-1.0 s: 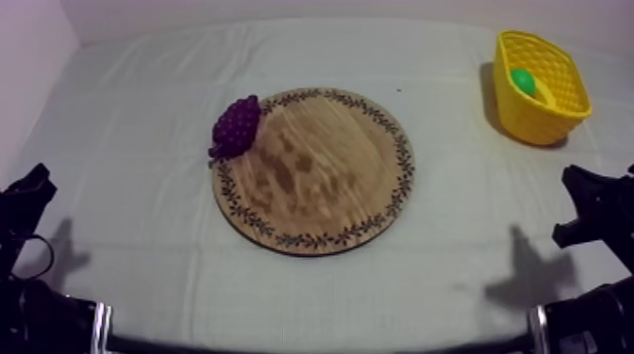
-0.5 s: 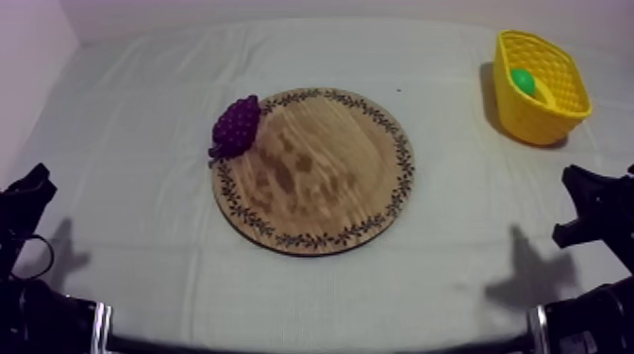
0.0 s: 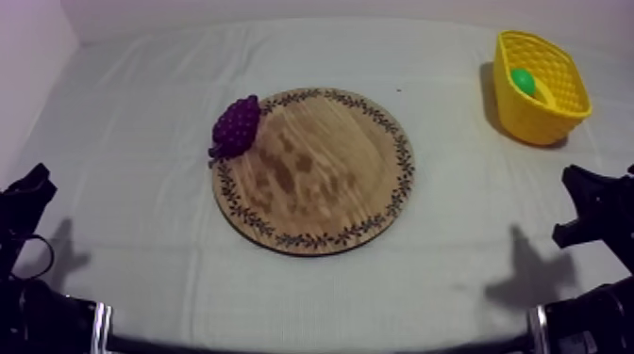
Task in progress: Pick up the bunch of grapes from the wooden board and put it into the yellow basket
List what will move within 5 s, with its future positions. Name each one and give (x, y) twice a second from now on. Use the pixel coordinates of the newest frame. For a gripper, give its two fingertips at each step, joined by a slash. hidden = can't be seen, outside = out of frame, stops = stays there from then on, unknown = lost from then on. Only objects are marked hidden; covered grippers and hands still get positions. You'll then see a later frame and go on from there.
robot's right gripper: (573, 177)/(574, 177) (573, 177)/(574, 177) (572, 177)/(573, 177) (583, 155)/(584, 155) (564, 72)/(564, 72) (435, 8)/(435, 8) (325, 40)/(325, 40) (282, 74)/(285, 74) (231, 90)/(295, 91) (222, 110)/(285, 109) (218, 120)/(278, 118)

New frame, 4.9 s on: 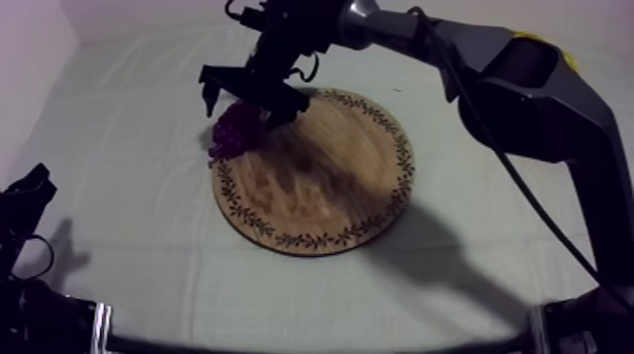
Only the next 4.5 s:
purple grape bunch: (236, 128) (236, 128) (236, 130) (286, 80) (433, 24) (548, 36) (543, 78) (532, 97) stops
robot's right gripper: (220, 119)/(281, 116) (216, 126)/(276, 122) (226, 129)/(268, 126) (262, 85)/(307, 84) (417, 15)/(461, 26) (548, 19)/(583, 39) (539, 49)/(587, 73) (551, 20)/(586, 33) (587, 45)/(589, 46) (571, 144)/(572, 144)

